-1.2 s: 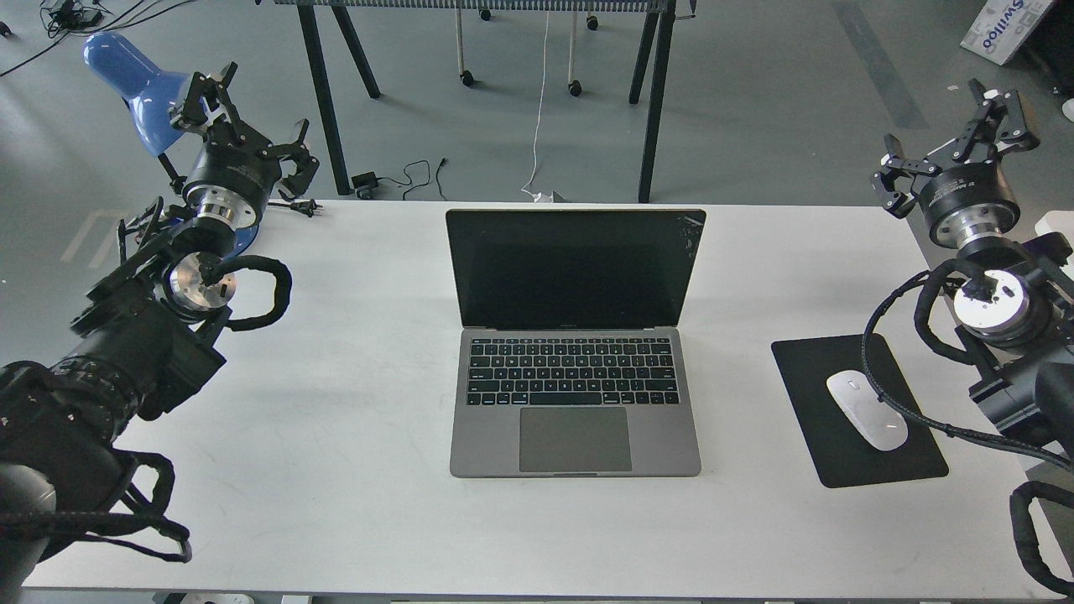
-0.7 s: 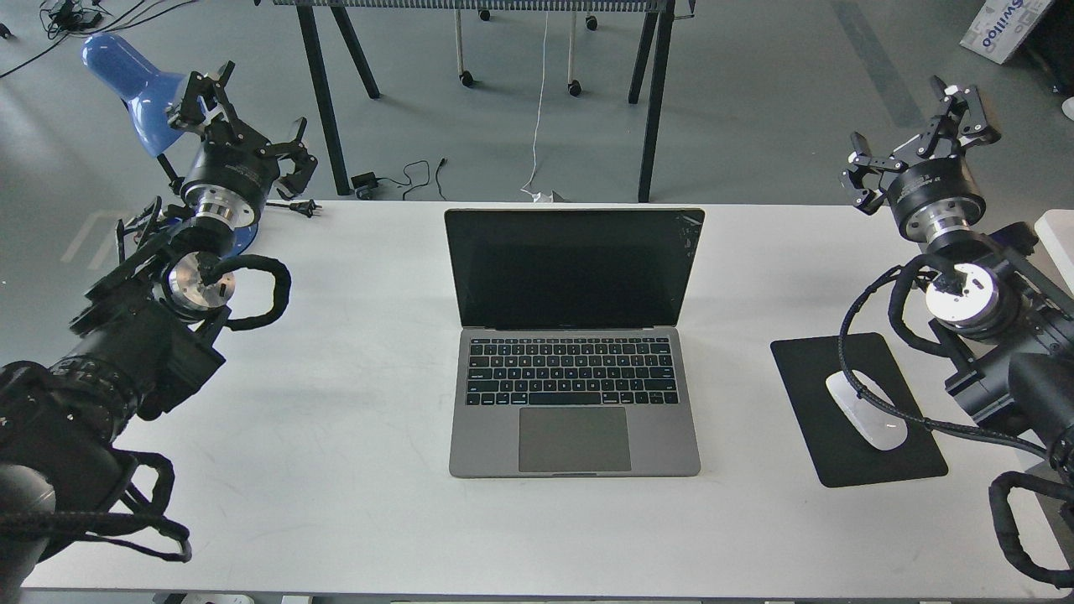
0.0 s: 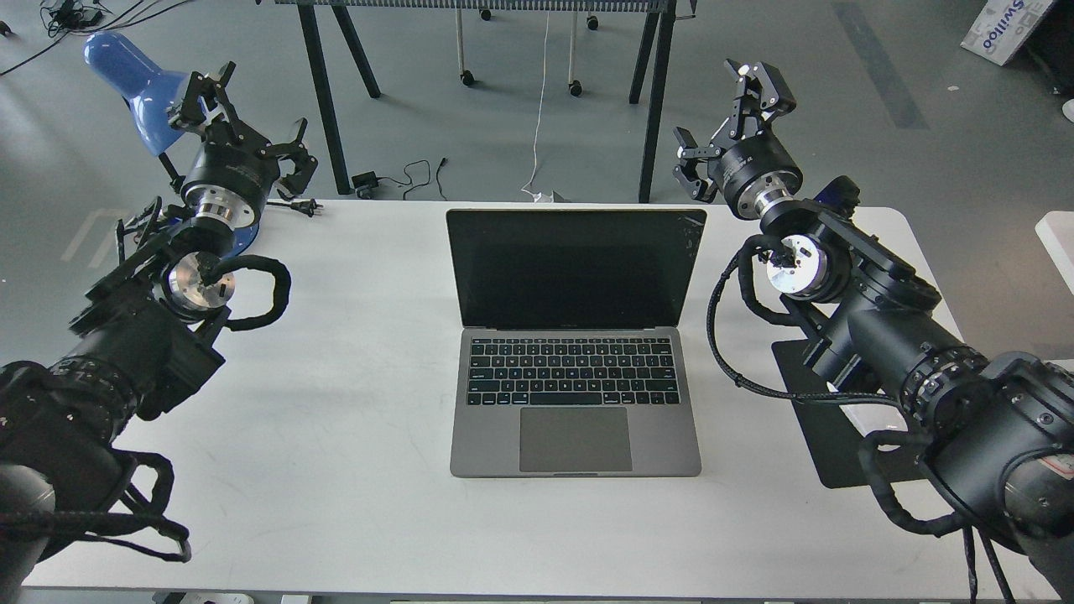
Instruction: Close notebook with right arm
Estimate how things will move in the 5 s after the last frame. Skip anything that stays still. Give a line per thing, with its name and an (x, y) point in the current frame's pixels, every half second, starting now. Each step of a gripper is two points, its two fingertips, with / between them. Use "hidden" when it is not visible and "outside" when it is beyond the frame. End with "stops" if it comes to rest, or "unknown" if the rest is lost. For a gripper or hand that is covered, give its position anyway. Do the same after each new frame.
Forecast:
grey laptop: (574, 342) (574, 344) (574, 358) (574, 371) (574, 387) (574, 398) stops
robot's right gripper: (725, 63)/(678, 125) (703, 85)/(660, 146) (657, 110)/(622, 176) (669, 129)/(634, 197) (653, 159)/(622, 228) (630, 214)/(608, 281) (626, 300)/(616, 362) (620, 337)/(617, 396) (612, 319)/(607, 380) (822, 60)/(765, 128) unknown

